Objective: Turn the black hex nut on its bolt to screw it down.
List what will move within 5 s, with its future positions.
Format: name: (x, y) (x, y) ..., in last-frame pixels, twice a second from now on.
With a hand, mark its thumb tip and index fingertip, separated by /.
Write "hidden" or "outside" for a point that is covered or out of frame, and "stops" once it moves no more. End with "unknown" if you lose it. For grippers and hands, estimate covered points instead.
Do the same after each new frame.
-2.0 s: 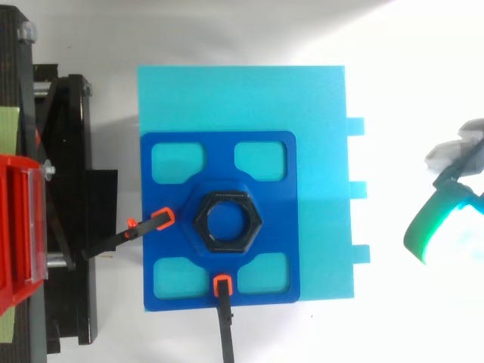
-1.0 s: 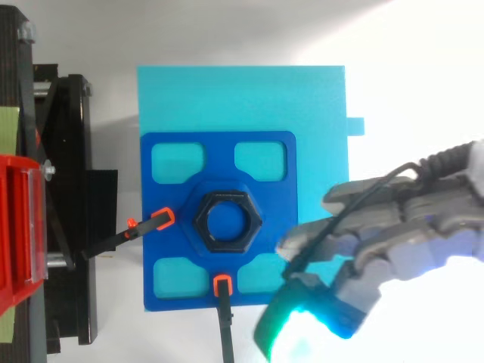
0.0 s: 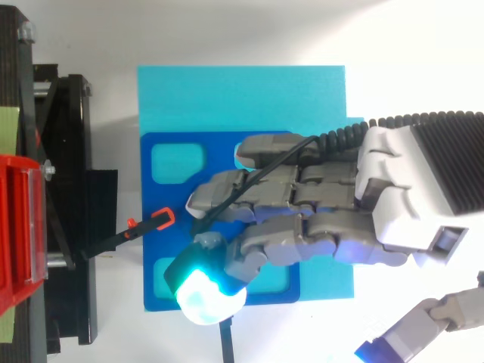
five-fingered robot hand: (352, 361)/(209, 297) (300, 361)/(170, 295) (272, 361)/(157, 293) (249, 361)/(148, 292) (226, 361)/(144, 289) (235, 359)/(159, 283) (236, 341)/(163, 265) (236, 323)/(168, 248) (236, 315)/(169, 238) (236, 317)/(168, 239) (237, 326)/(169, 247)

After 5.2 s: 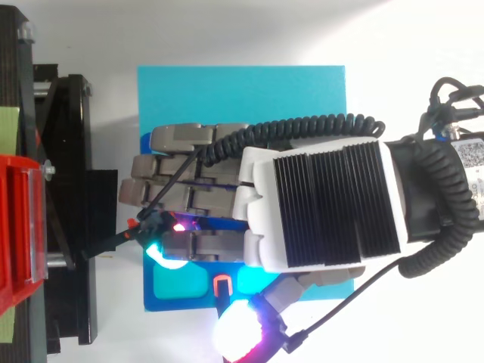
five-fingered robot hand: (237, 330)/(169, 250) (247, 325)/(175, 247) (257, 320)/(181, 244) (262, 294)/(183, 221) (268, 263)/(188, 193) (248, 295)/(163, 220) (228, 327)/(138, 248) (217, 353)/(128, 279) (224, 361)/(142, 293) (234, 348)/(154, 274) (239, 333)/(162, 260)

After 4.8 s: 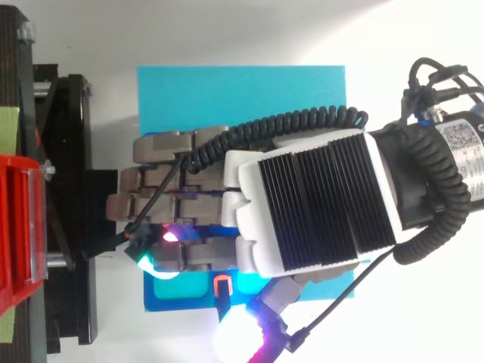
five-fingered robot hand: (239, 334)/(161, 261) (240, 332)/(164, 259) (241, 330)/(164, 257) (243, 328)/(165, 255) (243, 330)/(163, 258) (236, 346)/(154, 275) (238, 334)/(161, 263) (241, 321)/(167, 250) (246, 313)/(172, 242) (259, 299)/(178, 233) (274, 263)/(185, 203)

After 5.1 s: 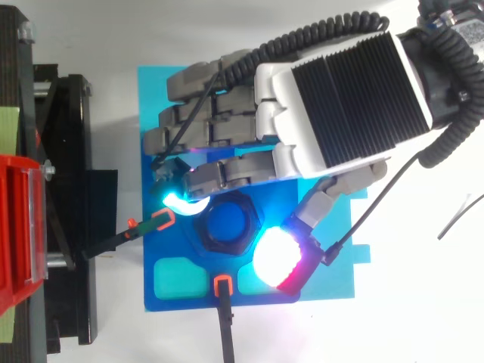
five-fingered robot hand: (277, 256)/(187, 197) (279, 231)/(187, 172) (248, 278)/(147, 215) (235, 327)/(139, 264) (242, 323)/(149, 262) (249, 319)/(158, 261) (256, 310)/(167, 254) (267, 278)/(177, 225) (271, 256)/(177, 205) (244, 276)/(137, 214) (211, 341)/(105, 280)

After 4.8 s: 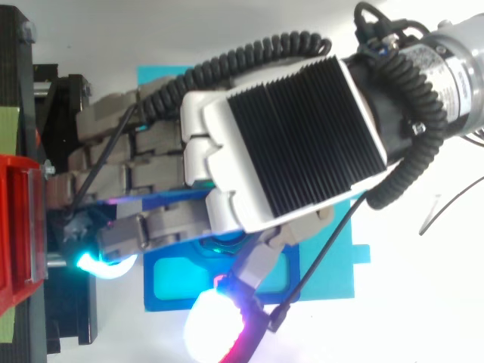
five-fingered robot hand: (214, 327)/(107, 257) (206, 361)/(104, 313) (214, 361)/(120, 315) (225, 361)/(136, 313) (237, 361)/(147, 306) (252, 352)/(157, 294) (258, 339)/(166, 281) (265, 332)/(173, 276) (271, 325)/(179, 271) (275, 315)/(183, 261) (275, 306)/(182, 252)

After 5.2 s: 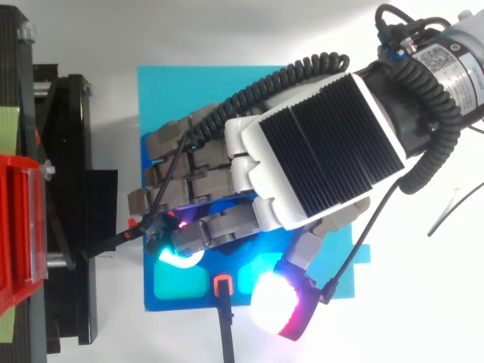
five-fingered robot hand: (274, 302)/(181, 250) (279, 281)/(184, 231) (284, 260)/(186, 212) (298, 231)/(198, 185) (291, 239)/(184, 189) (259, 306)/(155, 248) (255, 345)/(157, 286) (260, 338)/(167, 279) (263, 317)/(173, 261) (271, 294)/(182, 245) (277, 293)/(182, 244)

